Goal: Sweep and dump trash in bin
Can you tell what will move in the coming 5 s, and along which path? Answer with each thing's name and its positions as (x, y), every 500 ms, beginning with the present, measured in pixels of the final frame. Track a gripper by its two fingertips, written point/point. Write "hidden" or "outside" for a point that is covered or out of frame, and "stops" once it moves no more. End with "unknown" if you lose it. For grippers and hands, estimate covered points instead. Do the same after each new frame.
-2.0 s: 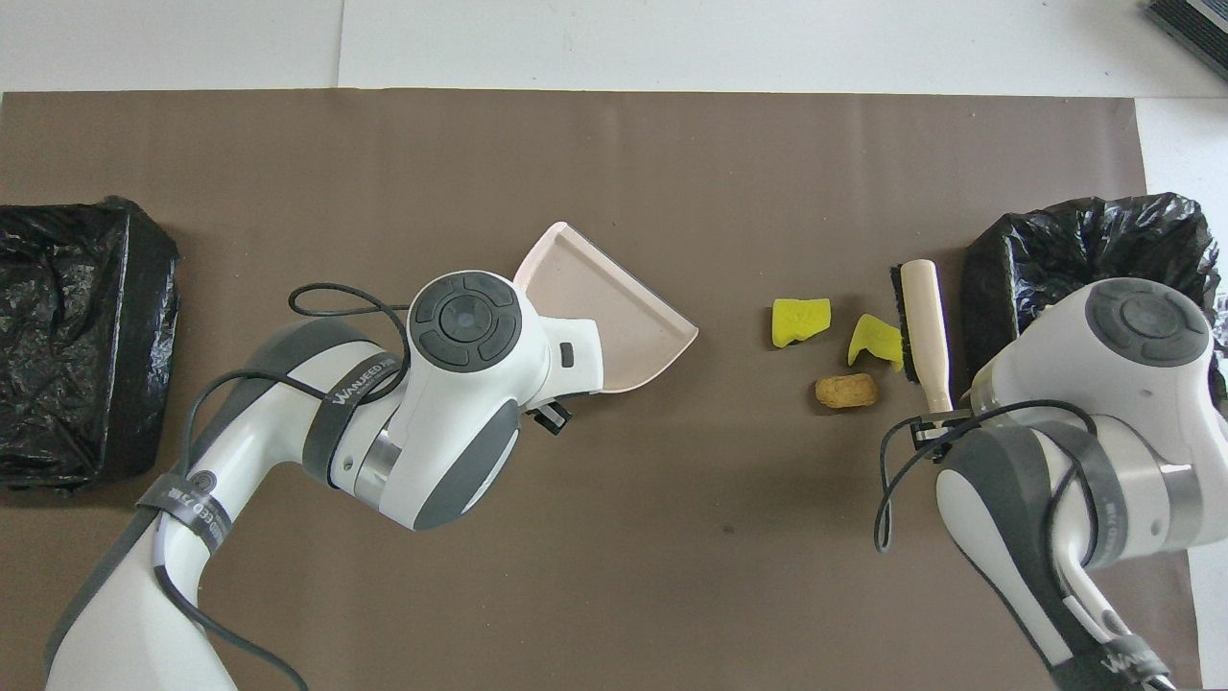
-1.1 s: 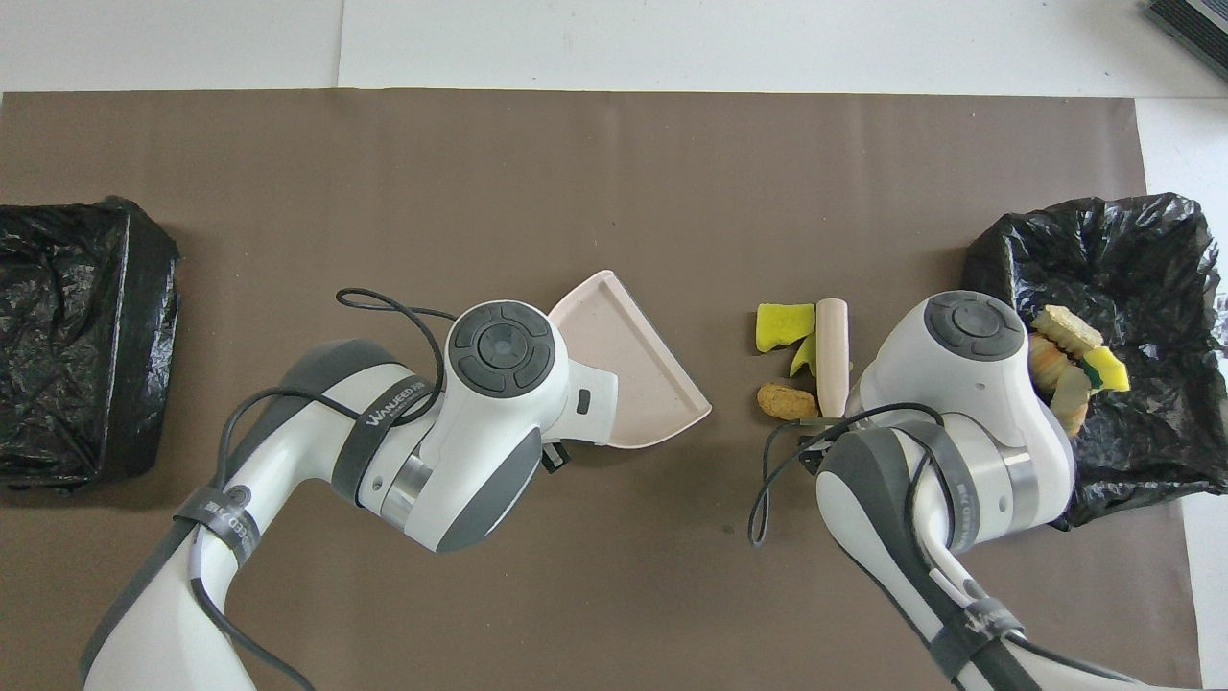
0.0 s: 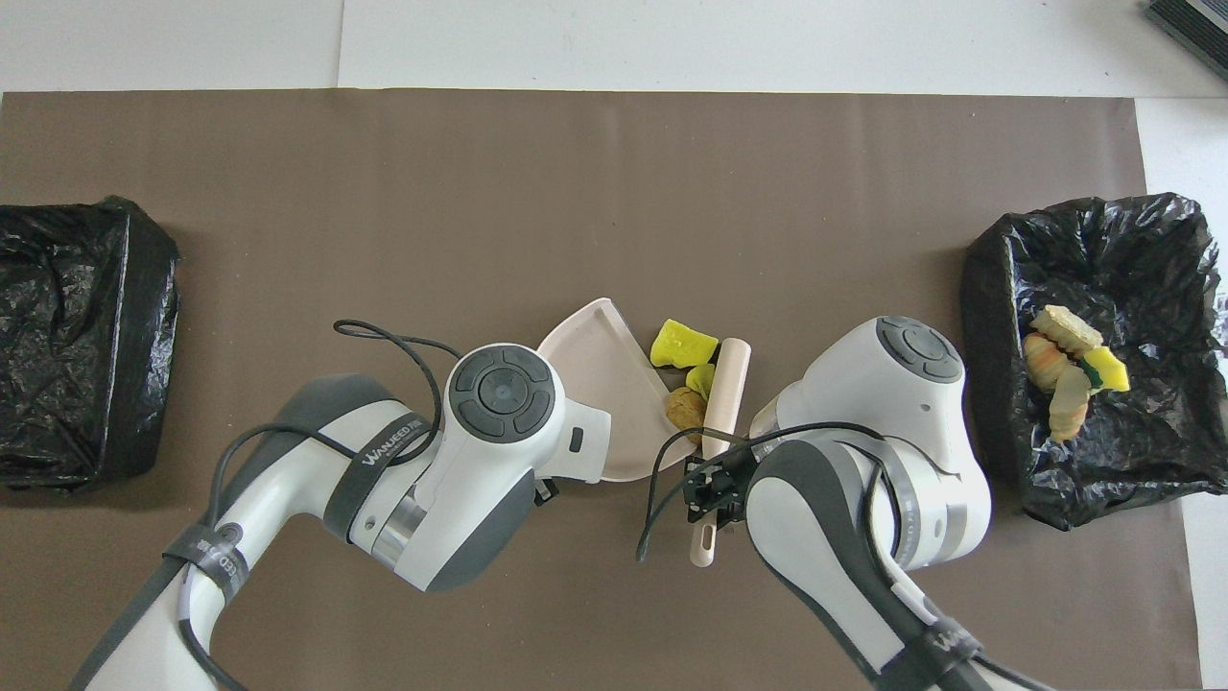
beige dustpan: (595, 403) (595, 403) (595, 403) (595, 403) (595, 403) (595, 403) (595, 403) (595, 403) (592, 402) (583, 397) (546, 366)
beige hand brush: (718, 451) (687, 451) (724, 404) (674, 404) (670, 433) (670, 427) (674, 423) (672, 425) (664, 424) (660, 421) (682, 430)
yellow sponge piece: (681, 345) (638, 342) (635, 342) (627, 352) (618, 378) (619, 376) (624, 368) (623, 366) (621, 365) (618, 361) (589, 330)
yellow sponge piece: (704, 380) (646, 393) (653, 408) (646, 421) (640, 447) (644, 446) (647, 443) (637, 430) (624, 417) (619, 415) (589, 388)
brown bread-like piece: (687, 409) (583, 388) (583, 392) (582, 392) (579, 395) (579, 395) (575, 395) (574, 395) (573, 395) (568, 392) (529, 363)
robot's left gripper: (521, 462)/(508, 440) (521, 462)/(508, 441) (521, 462)/(507, 441) (521, 463)/(507, 442) (521, 463)/(507, 442) (520, 464)/(507, 443) (518, 462)/(504, 441) (517, 461)/(503, 440) (516, 461)/(502, 439) (512, 458)/(499, 436) (482, 428)/(469, 405)
robot's right gripper: (714, 519)/(695, 513) (683, 525)/(663, 519) (753, 456)/(732, 457) (702, 468)/(684, 475) (706, 499)/(687, 505) (704, 490)/(684, 495) (717, 498)/(696, 503) (703, 506)/(681, 509) (679, 495)/(658, 495) (675, 496)/(653, 496) (707, 502)/(684, 500)

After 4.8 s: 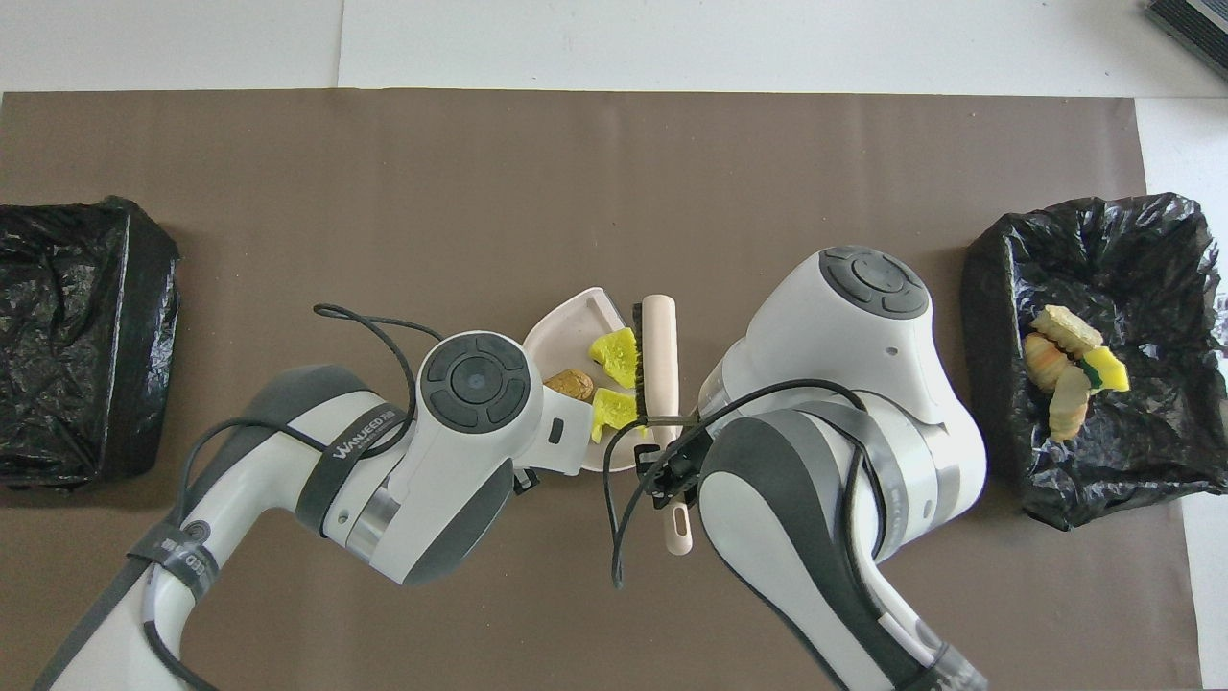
beige dustpan: (574, 392) (506, 327) (334, 269) (101, 314) (16, 340) (0, 328) hidden hidden hidden (105, 280) (283, 261)
beige hand brush: (664, 422) (709, 441) (654, 495) (632, 544) (633, 560) stops
yellow sponge piece: (616, 355) (548, 293) (390, 242) (178, 307) (36, 347) (29, 355) (44, 346) (44, 344) (42, 344) (42, 344) hidden
yellow sponge piece: (616, 411) (548, 354) (380, 307) (145, 369) hidden (12, 372) (14, 356) (14, 351) (13, 351) (13, 351) hidden
brown bread-like piece: (562, 388) (481, 327) (311, 269) (91, 307) hidden hidden (25, 307) (26, 308) (27, 309) (27, 309) hidden
robot's left gripper: (504, 447)/(491, 425) (413, 391)/(400, 367) (209, 322)/(198, 295) outside outside outside outside outside outside outside (175, 324)/(156, 297)
robot's right gripper: (684, 499)/(662, 499) (720, 520)/(696, 518) (663, 573)/(640, 571) (639, 615)/(618, 613) (642, 634)/(621, 633) (645, 622)/(598, 620) (685, 546)/(604, 538) (775, 467)/(688, 457) (917, 394)/(823, 377) (1020, 354)/(918, 328) (1141, 360)/(1031, 330)

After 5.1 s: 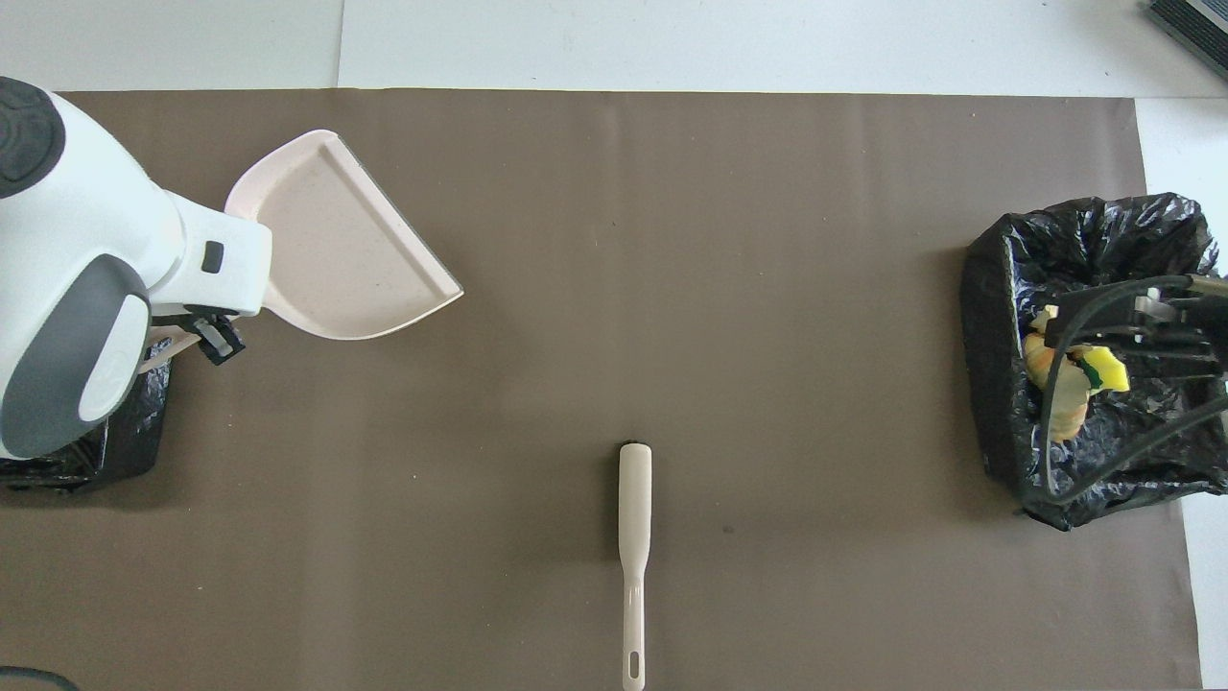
beige dustpan: (320, 257) (498, 236) (560, 219) (599, 213) (638, 236) stops
robot's left gripper: (226, 326)/(206, 302) (448, 325)/(423, 312) (541, 308)/(516, 301) (597, 292)/(573, 290) (645, 315)/(621, 314) (662, 316)/(613, 317) (637, 278)/(560, 276) (468, 249)/(380, 233) (232, 243)/(126, 212) (114, 295)/outside (95, 330)/outside
robot's right gripper: (1170, 360)/(1058, 333) (1192, 388)/(1076, 370) (1203, 384)/(1088, 387) (1226, 343)/(1114, 339) (1224, 337)/(1112, 334) stops

